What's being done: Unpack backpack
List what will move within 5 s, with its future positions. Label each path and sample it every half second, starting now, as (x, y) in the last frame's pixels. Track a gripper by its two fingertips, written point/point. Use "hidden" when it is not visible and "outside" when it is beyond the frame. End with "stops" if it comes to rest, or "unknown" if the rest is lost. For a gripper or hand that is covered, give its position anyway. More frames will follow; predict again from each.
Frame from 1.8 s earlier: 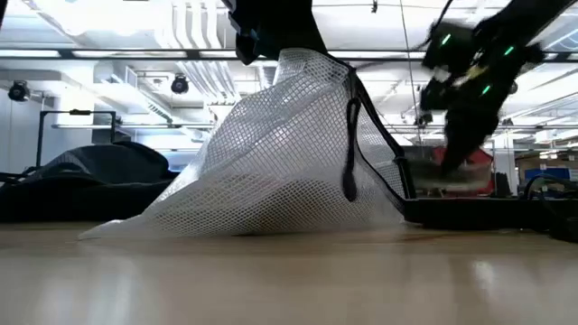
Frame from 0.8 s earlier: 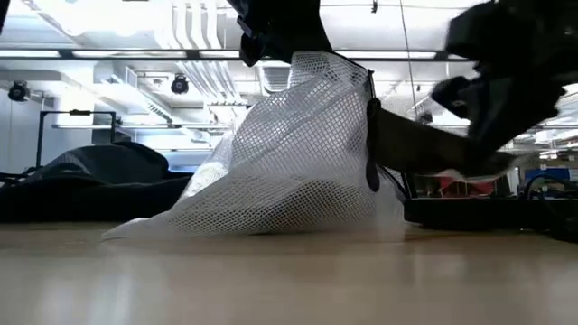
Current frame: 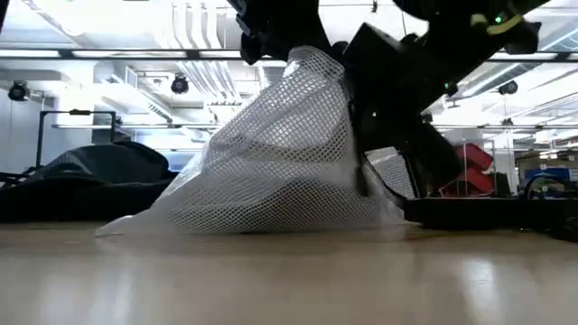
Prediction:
gray plastic packet: (291, 149) (273, 167) (274, 174) (273, 180) stops
left gripper: (326, 77)/(333, 72) (329, 77)/(336, 72) (329, 76)/(336, 71) (326, 82)/(333, 77) (319, 99)/(326, 94) (315, 108)/(322, 104) (316, 107)/(323, 102) (320, 104)/(327, 99) (322, 102)/(330, 97) stops
right gripper: (316, 149)/(323, 156) (318, 134)/(332, 159) (396, 113)/(405, 127) (445, 121)/(453, 126) (453, 172)/(464, 174) (457, 202)/(471, 202) (456, 202)/(471, 202) (460, 201)/(477, 201) (466, 202)/(483, 202) (470, 205)/(486, 205) (473, 205)/(486, 205)

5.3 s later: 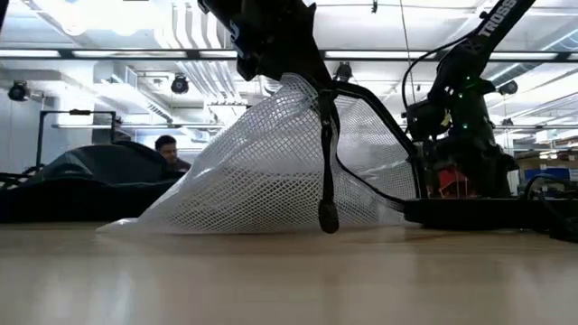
white mesh zipper pouch: (288, 167) (288, 167) (288, 167) (295, 168) (306, 169) (306, 169) (305, 169) (304, 170) (303, 170) (302, 170) (296, 170)
gray plastic packet: (272, 182) (272, 182) (272, 182) (277, 182) (293, 184) (293, 184) (292, 184) (291, 184) (290, 184) (289, 184) (285, 184)
long thin black tool: hidden hidden hidden (488, 173) (483, 153) (454, 191) (456, 197) (456, 198) (443, 186) (426, 171) (347, 172)
right gripper: (476, 205)/(486, 205) (479, 203)/(485, 203) (477, 203)/(483, 203) (478, 171)/(483, 172) (471, 147)/(477, 149) (405, 160)/(411, 164) (466, 172)/(473, 173) (445, 195)/(460, 198) (429, 188)/(442, 191) (419, 173)/(426, 177) (344, 166)/(351, 172)

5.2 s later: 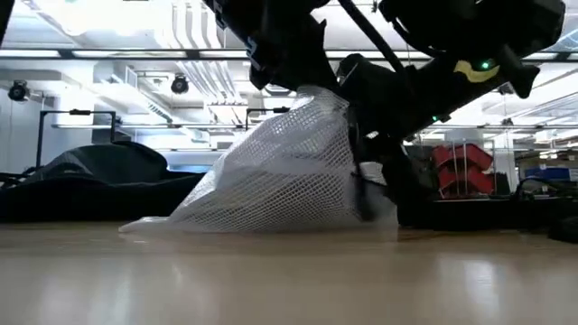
white mesh zipper pouch: (294, 171) (304, 169) (320, 167) (320, 167) (320, 170) (322, 172) (325, 172) (330, 171) (338, 169) (346, 167) (337, 169)
gray plastic packet: (284, 184) (291, 184) (303, 184) (303, 184) (301, 186) (303, 187) (307, 187) (313, 187) (322, 187) (331, 187) (322, 188)
long thin black tool: (315, 172) (312, 176) (320, 179) (320, 179) (322, 179) (325, 179) (327, 179) (329, 180) hidden hidden hidden
short black tool: hidden hidden hidden hidden hidden hidden hidden (440, 142) (417, 148) (395, 154) (361, 180)
left gripper: (335, 106)/(342, 101) (340, 100)/(348, 96) (348, 94)/(355, 89) (348, 94)/(355, 89) (349, 104)/(356, 100) (350, 111)/(357, 107) (352, 112)/(358, 107) (355, 110)/(362, 105) (361, 104)/(367, 99) (367, 97)/(373, 93) (359, 108)/(365, 104)
right gripper: (314, 163)/(322, 170) (365, 143)/(377, 156) (458, 126)/(464, 129) (493, 173)/(507, 169) (499, 203)/(522, 199) (486, 187)/(506, 188) (464, 159)/(475, 161) (441, 144)/(447, 148) (416, 149)/(423, 153) (392, 153)/(398, 159) (363, 162)/(379, 170)

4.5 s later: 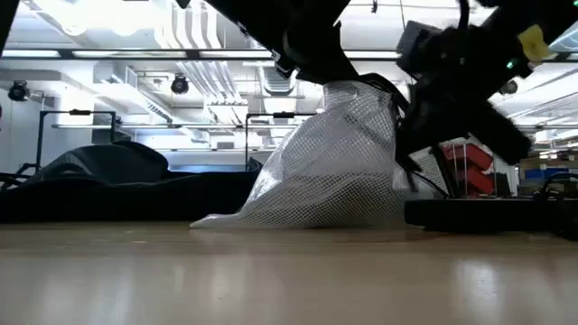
white mesh zipper pouch: (346, 167) (337, 169) (337, 168) (338, 171) (339, 174) (340, 177) (341, 178) (342, 178) (343, 178) stops
short black tool: (395, 154) (361, 180) hidden hidden hidden hidden hidden hidden hidden hidden hidden
left gripper: (367, 97)/(373, 93) (359, 108)/(365, 104) (359, 108)/(365, 104) (330, 93)/(338, 79) (302, 77)/(311, 55) (278, 79)/(281, 61) (342, 151)/(329, 116) (368, 158)/(357, 129) (376, 145)/(370, 131) (375, 126)/(370, 119) (386, 124)/(381, 117)
right gripper: (392, 153)/(398, 159) (363, 162)/(379, 170) (389, 148)/(410, 164) (391, 137)/(414, 151) (392, 126)/(418, 138) (391, 118)/(420, 128) (377, 119)/(393, 129) (373, 118)/(382, 126) (376, 112)/(386, 120) (399, 97)/(423, 109) (407, 116)/(434, 135)

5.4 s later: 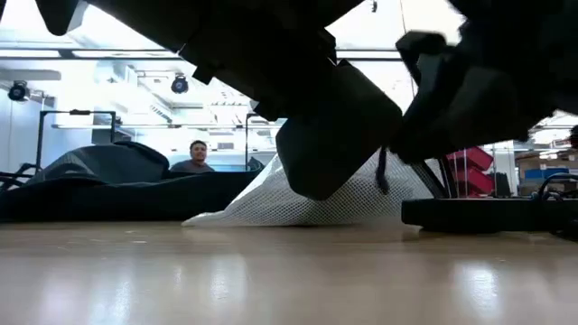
white mesh zipper pouch: (345, 174) (344, 174) (345, 172) (346, 170) (345, 171) (344, 171) (341, 170) (338, 169) (336, 168) (326, 164) (318, 156)
gray plastic packet: (328, 189) (328, 189) (330, 188) (332, 188) (331, 188) (330, 188) (326, 188) (324, 189) (323, 188) (318, 187) (313, 181)
left gripper: (387, 124)/(383, 117) (385, 125)/(380, 119) (393, 117)/(388, 111) (400, 109)/(396, 103) (394, 112)/(389, 105) (385, 118)/(381, 106) (366, 131)/(363, 95) (376, 136)/(363, 94) (382, 119)/(369, 88) (355, 91)/(355, 75) (325, 104)/(313, 76)
right gripper: (391, 148)/(404, 161) (377, 126)/(387, 136) (388, 99)/(396, 131) (399, 71)/(404, 126) (378, 66)/(385, 91) (379, 75)/(384, 85) (392, 84)/(399, 94) (371, 82)/(378, 91) (371, 75)/(378, 84) (339, 56)/(346, 64) (312, 26)/(318, 36)

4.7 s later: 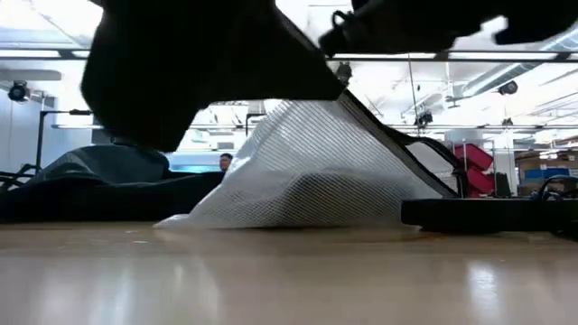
white mesh zipper pouch: (320, 161) (316, 153) (309, 139) (246, 113) (210, 103) (199, 78) (210, 54) (218, 49) (220, 49) (221, 49) (211, 51)
gray plastic packet: (314, 185) (312, 179) (311, 173) (279, 164) (256, 162) (257, 143) (258, 113) (256, 101) (258, 101) (264, 101) (256, 95)
long thin black tool: hidden hidden hidden hidden hidden hidden (274, 146) (276, 145) (281, 144) (278, 146) (247, 140)
left gripper: (339, 97)/(344, 87) (316, 108)/(293, 69) (311, 88)/(304, 54) outside outside outside outside outside outside outside outside
right gripper: (320, 42)/(326, 53) (307, 15)/(312, 25) (319, 3)/(326, 4) outside outside outside outside outside outside outside outside

